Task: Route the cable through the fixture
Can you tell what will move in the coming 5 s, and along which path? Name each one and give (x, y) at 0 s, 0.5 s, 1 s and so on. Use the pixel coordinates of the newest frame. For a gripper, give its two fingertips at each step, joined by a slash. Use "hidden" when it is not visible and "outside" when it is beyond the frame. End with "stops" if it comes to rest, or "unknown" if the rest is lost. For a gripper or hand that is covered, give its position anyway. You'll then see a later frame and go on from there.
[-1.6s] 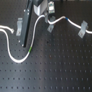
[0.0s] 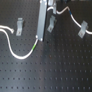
white cable with colored tape marks: (40, 30) (39, 30) (39, 29) (38, 28) (38, 28) (38, 27) (37, 27) (37, 26) (38, 26) (38, 26) (38, 26)
robot gripper: (55, 14)/(56, 13) (54, 14)/(55, 13) (52, 14)/(54, 13) (50, 13)/(52, 12) (49, 13)/(51, 13) (49, 14)/(50, 13) (48, 16)/(50, 16) (48, 18)/(50, 18) (49, 18)/(50, 18) (50, 19)/(51, 18) (50, 19)/(52, 19)

